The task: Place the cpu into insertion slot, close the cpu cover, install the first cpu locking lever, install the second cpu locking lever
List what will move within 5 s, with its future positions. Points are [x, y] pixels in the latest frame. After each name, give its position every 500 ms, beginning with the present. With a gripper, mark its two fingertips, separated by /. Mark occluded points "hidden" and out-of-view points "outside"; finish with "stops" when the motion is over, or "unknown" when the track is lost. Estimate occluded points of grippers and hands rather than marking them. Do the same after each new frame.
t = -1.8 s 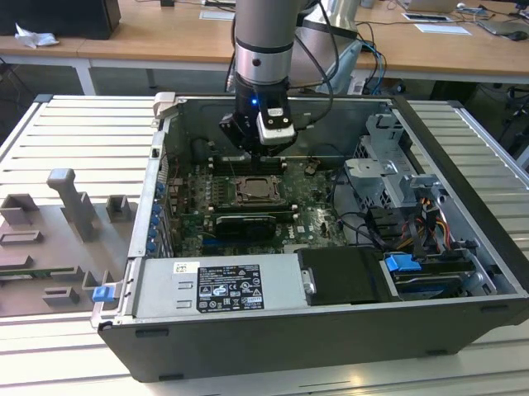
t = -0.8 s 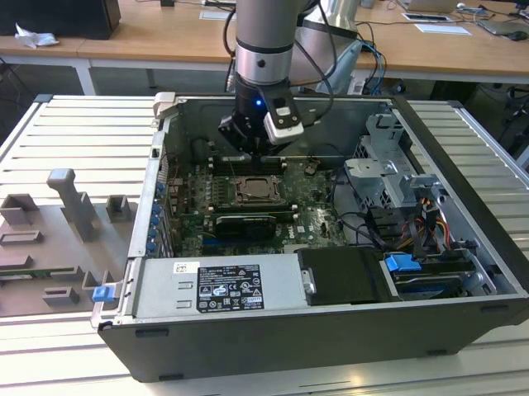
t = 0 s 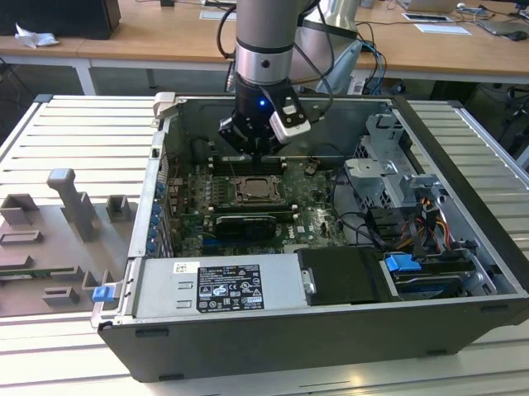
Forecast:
gripper: [256, 170]/[255, 170] [255, 170]/[255, 170] [255, 170]/[255, 170] [254, 169]/[254, 169] [244, 169]/[244, 169] [241, 169]/[241, 169] [239, 168]/[239, 168] [235, 168]/[235, 168] [232, 168]/[231, 168] [223, 168]/[223, 168] [218, 165]/[218, 165]

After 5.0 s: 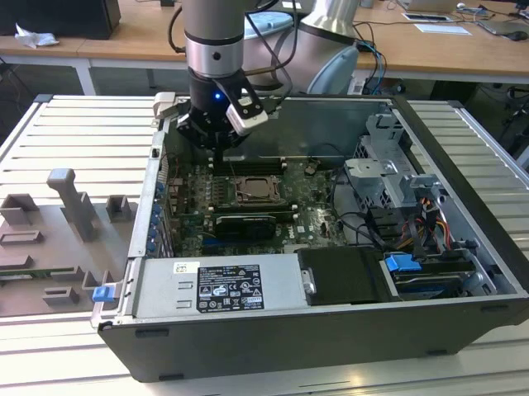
gripper: [218, 165]/[218, 165] [218, 161]/[218, 161] [219, 159]/[218, 159] [220, 158]/[219, 158] [221, 158]/[220, 158] [223, 159]/[222, 159] [225, 159]/[225, 159] [227, 159]/[227, 159] [229, 159]/[228, 159] stops

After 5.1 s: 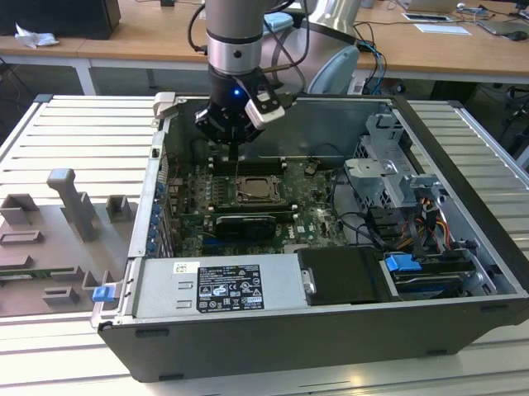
metal cpu locking lever: [237, 166] [247, 167] [253, 168] stops
gripper: [233, 159]/[233, 159] [235, 160]/[235, 160] [239, 160]/[239, 160] [240, 160]/[240, 160] [242, 161]/[241, 161] [242, 160]/[241, 160] [242, 161]/[241, 161] [242, 161]/[241, 161] [242, 162]/[242, 162] [245, 159]/[245, 159] [246, 161]/[246, 161]

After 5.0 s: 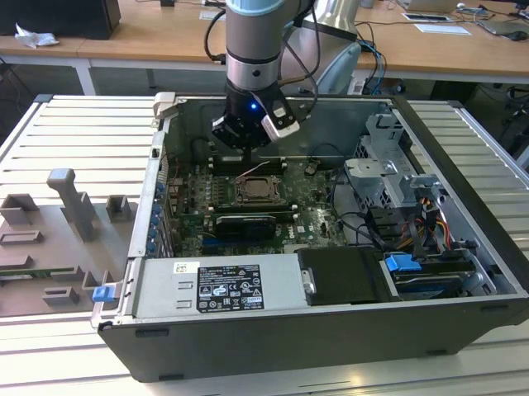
gripper: [246, 161]/[246, 161] [247, 163]/[246, 163] [247, 164]/[246, 164] [247, 164]/[246, 164] [248, 164]/[248, 164] [251, 165]/[251, 165] [253, 166]/[253, 166] [256, 167]/[256, 167] [260, 168]/[259, 168] [262, 169]/[262, 169] [264, 170]/[263, 170]

